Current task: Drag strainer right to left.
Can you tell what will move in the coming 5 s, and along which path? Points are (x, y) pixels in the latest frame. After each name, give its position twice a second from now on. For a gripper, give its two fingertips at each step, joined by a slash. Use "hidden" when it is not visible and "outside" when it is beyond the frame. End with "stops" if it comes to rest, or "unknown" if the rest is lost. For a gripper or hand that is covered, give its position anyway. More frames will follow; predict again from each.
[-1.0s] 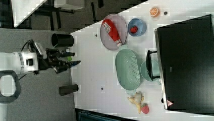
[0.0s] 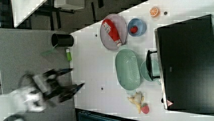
green oval strainer: (128, 70) (128, 70) (128, 70) (125, 70) (121, 72) (117, 73) (110, 75) (103, 76) (96, 76) (92, 75) (90, 76)
black robot gripper: (73, 69)/(85, 83) (97, 68)/(105, 82) (121, 67)/(125, 81) (127, 67)/(129, 80) (121, 68)/(123, 81) (115, 69)/(116, 81) (107, 69)/(108, 81) (101, 70)/(102, 81) (95, 71)/(96, 82) (91, 70)/(92, 81) (90, 71)/(91, 82)

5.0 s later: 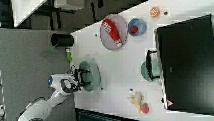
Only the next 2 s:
black robot gripper: (90, 72)/(91, 82) (81, 67)/(84, 78) (73, 62)/(77, 73) (77, 62)/(85, 78) (80, 63)/(90, 80)

